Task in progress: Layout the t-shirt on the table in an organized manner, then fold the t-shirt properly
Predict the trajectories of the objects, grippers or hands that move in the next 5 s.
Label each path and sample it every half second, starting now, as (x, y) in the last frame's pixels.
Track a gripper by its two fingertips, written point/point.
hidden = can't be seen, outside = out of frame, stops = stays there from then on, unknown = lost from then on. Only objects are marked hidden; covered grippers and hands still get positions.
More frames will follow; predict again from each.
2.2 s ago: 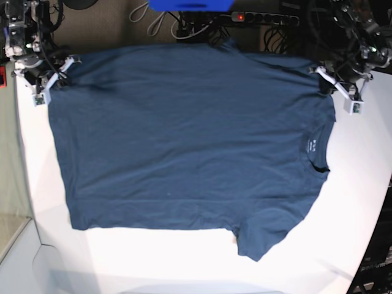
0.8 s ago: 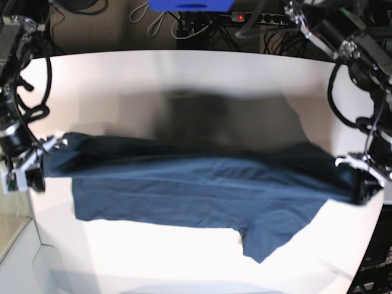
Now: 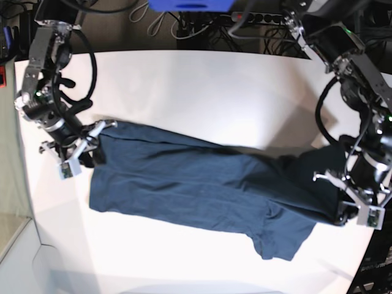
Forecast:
dark blue t-shirt: (217, 187) (216, 186) (216, 186) (218, 185) (218, 183) (217, 182) (216, 181) (220, 198) (225, 221) (226, 241) (206, 244)
robot's left gripper: (336, 219)/(335, 219) (331, 203)/(330, 203) (331, 202)/(330, 202) (338, 201)/(337, 201) (347, 196)/(346, 196) (347, 197)/(346, 196) (347, 197)/(346, 197) (363, 198)/(362, 198) (380, 265)/(378, 265) outside outside
robot's right gripper: (104, 162)/(93, 165) (103, 151)/(84, 154) (111, 141)/(102, 143) (96, 161)/(94, 161) (92, 158)/(89, 158) (97, 146)/(88, 149) (93, 156)/(91, 156) (71, 190)/(69, 191) (45, 239)/(43, 239) (6, 276)/(4, 275) outside

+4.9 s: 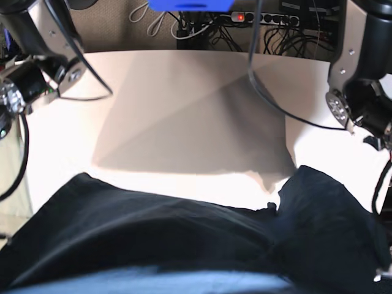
dark blue t-shirt: (211, 246) (193, 229) (197, 203) (187, 213) (194, 208) (194, 208) (194, 208) (194, 208) (193, 208) (191, 206) (197, 201)
robot's left gripper: outside outside (326, 289)/(325, 289) outside (326, 280)/(303, 286) (335, 185)/(313, 187) (324, 164)/(304, 170) (313, 181)/(294, 188) (296, 192)/(292, 195) (306, 199)/(305, 199) (325, 181)/(323, 181)
robot's right gripper: outside outside (42, 281)/(40, 281) outside (79, 264)/(58, 263) (55, 190)/(34, 188) (57, 165)/(37, 163) (57, 151)/(38, 149) (57, 146)/(37, 144) (70, 158)/(49, 158) (94, 158)/(73, 161)

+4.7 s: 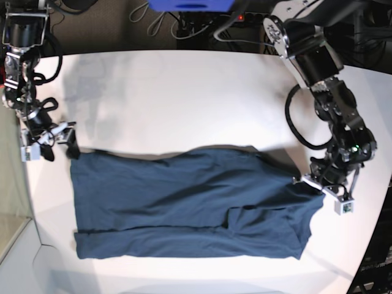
dark blue t-shirt: (191, 205) (201, 198) (202, 197) (200, 186) (204, 188) (207, 187) (209, 187) (209, 187) (209, 188) (206, 187) (194, 232)
robot's left gripper: (315, 191)/(313, 191) (324, 179)/(322, 179) (328, 182)/(326, 182) (348, 182)/(347, 182) (330, 200)/(328, 200) (328, 190)/(317, 194) (333, 169)/(311, 173) (321, 158)/(302, 164) (303, 164)/(299, 165) (319, 191)/(319, 191) (326, 265)/(325, 265)
robot's right gripper: (77, 161)/(55, 162) (97, 162)/(76, 165) (101, 151)/(100, 151) (74, 158)/(73, 158) (91, 198)/(90, 198) (97, 191)/(96, 191) (100, 191)/(100, 191) (102, 186)/(101, 187) (102, 186)/(101, 186) (96, 201)/(95, 201) (74, 255)/(73, 255)

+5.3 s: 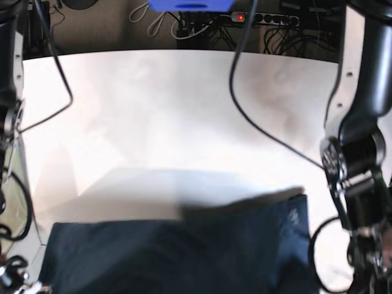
dark blue t-shirt: (187, 258) (169, 271) (178, 232) (186, 204) (184, 194) (183, 190) (183, 189) (183, 189) (183, 189) (186, 185) (190, 176)
robot's left gripper: outside outside (321, 204)/(320, 204) (301, 132)/(300, 132) (250, 97)/(249, 97) (263, 114)/(242, 101) (332, 213)/(312, 214) (266, 243)/(244, 240) (257, 202)/(237, 198) (279, 173)/(259, 168) (270, 100)/(250, 87)
robot's right gripper: outside (32, 286)/(32, 286) (61, 194)/(61, 194) (64, 155)/(63, 155) (40, 187)/(38, 187) (31, 182)/(16, 181) (76, 176)/(57, 178) (188, 149)/(168, 161) (213, 106)/(196, 119) (186, 120)/(170, 133) (134, 166)/(117, 173)

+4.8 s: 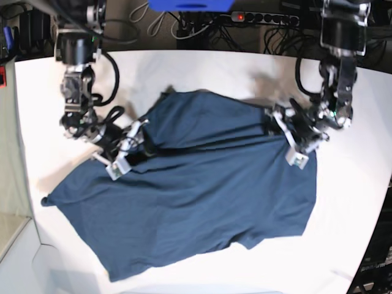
dark blue t-shirt: (189, 181) (192, 170) (188, 175) (185, 181) (182, 184) (177, 177) (173, 171) (170, 166) (170, 166) (166, 178) (178, 171)
robot's left gripper: (285, 130)/(265, 122) (266, 129)/(243, 114) (314, 182)/(294, 182) (284, 174)/(284, 174) (288, 142)/(288, 142) (231, 102)/(231, 102) (247, 197)/(241, 195) (201, 219)/(189, 216) (207, 193)/(195, 188) (234, 167)/(223, 162) (229, 116)/(217, 106)
robot's right gripper: (149, 150)/(133, 159) (119, 200)/(101, 207) (152, 150)/(131, 160) (178, 100)/(178, 100) (126, 153)/(126, 153) (95, 190)/(95, 190) (86, 175)/(76, 180) (161, 120)/(149, 126) (182, 94)/(175, 98) (113, 131)/(106, 134) (82, 166)/(76, 167)

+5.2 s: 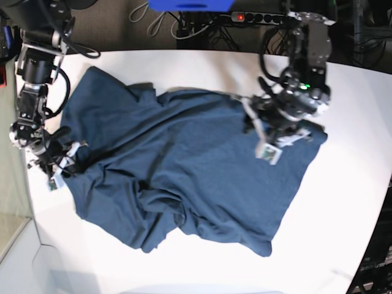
dark blue t-shirt: (187, 162) (184, 162) (184, 163) (184, 164) (176, 190) (174, 190) (173, 190) (173, 190) (171, 190) stops
robot's left gripper: (260, 137)/(246, 129) (333, 111)/(320, 110) (348, 122)/(334, 122) (283, 161)/(270, 160) (282, 198)/(271, 200) (292, 241)/(279, 242) (326, 149)/(313, 150) (322, 145)/(294, 146) (301, 148)/(281, 148) (290, 152)/(289, 152) (295, 167)/(294, 167)
robot's right gripper: (80, 173)/(70, 177) (82, 143)/(59, 150) (94, 99)/(72, 107) (98, 106)/(77, 112) (71, 144)/(53, 148) (67, 172)/(47, 176) (76, 137)/(54, 142) (68, 127)/(46, 132) (69, 125)/(47, 130) (55, 126)/(33, 129) (66, 122)/(45, 124)

